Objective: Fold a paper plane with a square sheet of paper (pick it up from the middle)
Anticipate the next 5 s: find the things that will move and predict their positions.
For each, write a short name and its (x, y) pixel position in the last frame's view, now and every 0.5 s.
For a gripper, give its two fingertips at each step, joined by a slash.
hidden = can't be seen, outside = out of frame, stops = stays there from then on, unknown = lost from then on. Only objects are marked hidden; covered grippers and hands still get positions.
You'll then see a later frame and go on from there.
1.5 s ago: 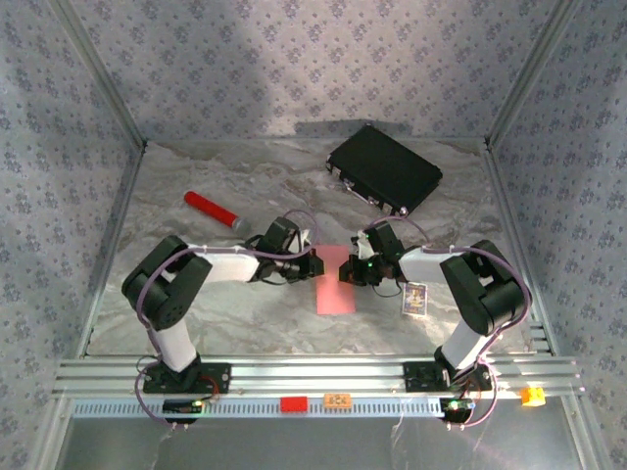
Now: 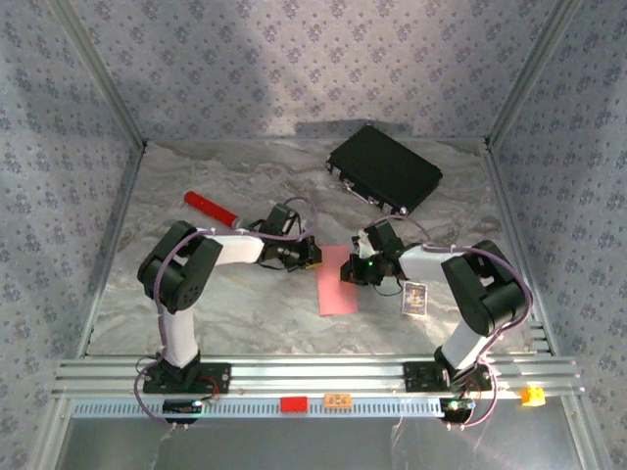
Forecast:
robot's left gripper: (322, 262)/(322, 262) (328, 250)/(328, 250) (321, 254)/(321, 254) stops
robot's right gripper: (341, 278)/(341, 278) (344, 270)/(350, 272) (350, 291)/(361, 297) (351, 301)/(362, 307) (350, 304)/(361, 309) (344, 300)/(354, 305) (335, 309)/(346, 316) (332, 309)/(344, 316) (334, 296)/(347, 304) (339, 283)/(353, 291) (338, 278)/(349, 285)

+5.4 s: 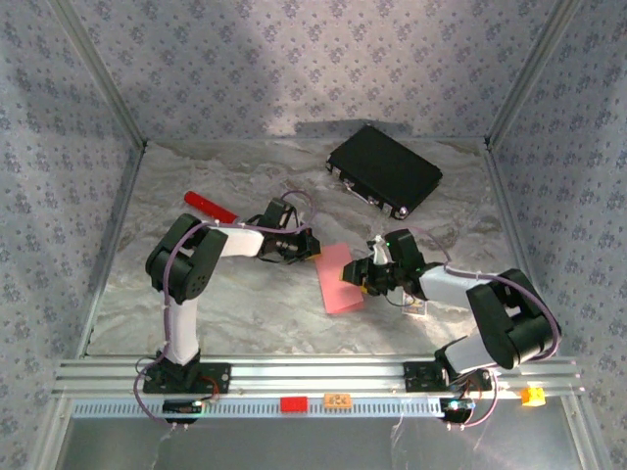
robot's left gripper: (321, 253)/(321, 253) (321, 254)/(323, 253) (316, 235)/(332, 231) (301, 247)/(317, 246) (315, 266)/(331, 273) (330, 288)/(346, 306) (331, 287)/(347, 310) (335, 287)/(344, 300) (340, 295)/(341, 296) stops
robot's right gripper: (340, 277)/(350, 283) (343, 283)/(348, 286) (344, 282)/(345, 283) (339, 274)/(344, 279) (338, 272)/(341, 274) (339, 272)/(342, 274) (338, 271)/(341, 273) (339, 270)/(342, 273) (340, 270)/(343, 273) (355, 263)/(360, 269) (359, 278)/(365, 284)

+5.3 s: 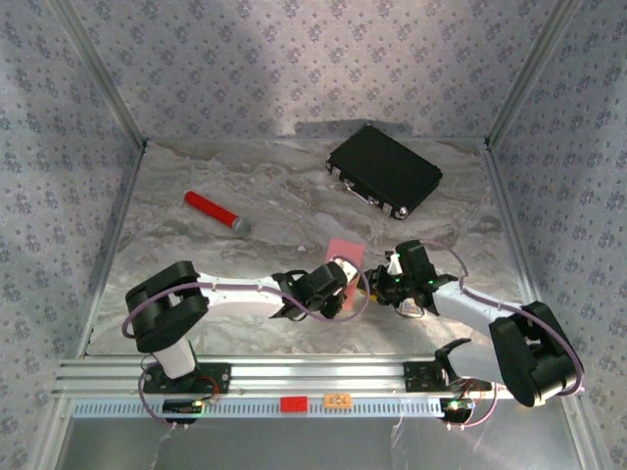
robot's left gripper: (337, 294)/(340, 297) (342, 293)/(343, 294) (345, 290)/(350, 292) (343, 286)/(348, 288) (342, 284)/(346, 286) (341, 282)/(344, 283) (341, 281)/(345, 282) (339, 278)/(346, 281) (337, 278)/(349, 283) (324, 275)/(340, 283) (330, 288)/(345, 302)
robot's right gripper: (356, 286)/(362, 291) (356, 288)/(361, 292) (352, 285)/(354, 287) (350, 283)/(353, 286) stops

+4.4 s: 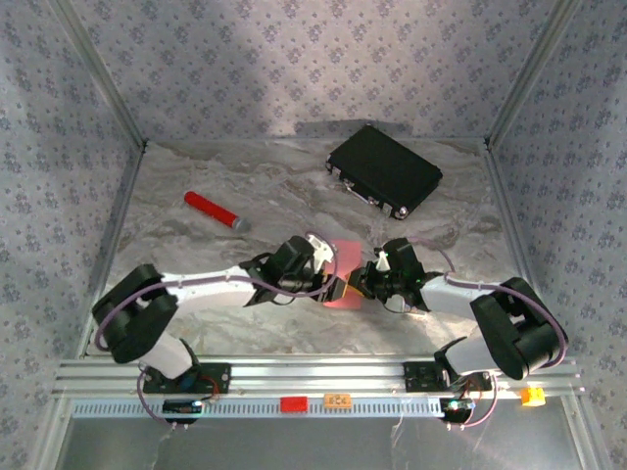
robot's left gripper: (329, 278)/(344, 286) (329, 286)/(344, 299) (332, 285)/(343, 297) (332, 284)/(338, 290) (333, 283)/(338, 289) (334, 282)/(338, 287) (334, 282)/(339, 289) (337, 281)/(341, 286) stops

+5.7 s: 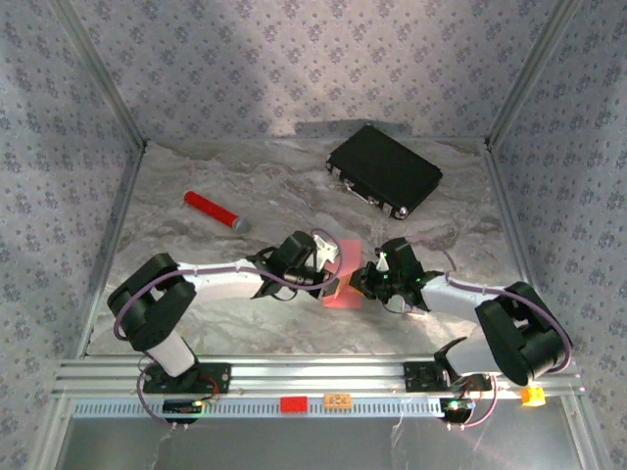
robot's right gripper: (348, 283)/(350, 285) (353, 293)/(354, 293) (360, 291)/(362, 292) (352, 291)/(354, 292) stops

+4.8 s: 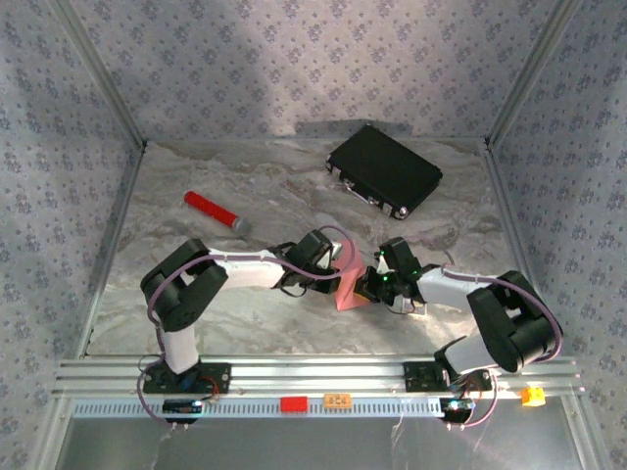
robot's left gripper: (336, 284)/(337, 284) (336, 285)/(337, 285) (337, 285)/(337, 285) (337, 285)/(337, 285) (337, 285)/(337, 285) (337, 285)/(337, 285) (337, 284)/(337, 285) (337, 284)/(337, 284) (337, 284)/(337, 284) (336, 283)/(337, 284) (321, 265)/(331, 267)
robot's right gripper: (355, 291)/(356, 292) (355, 291)/(356, 292) (352, 281)/(353, 281) (342, 282)/(343, 283) (346, 286)/(347, 287) (351, 275)/(351, 276) (352, 271)/(352, 271) (355, 270)/(356, 271) (354, 264)/(355, 264) (350, 279)/(351, 279) (350, 278)/(351, 279)

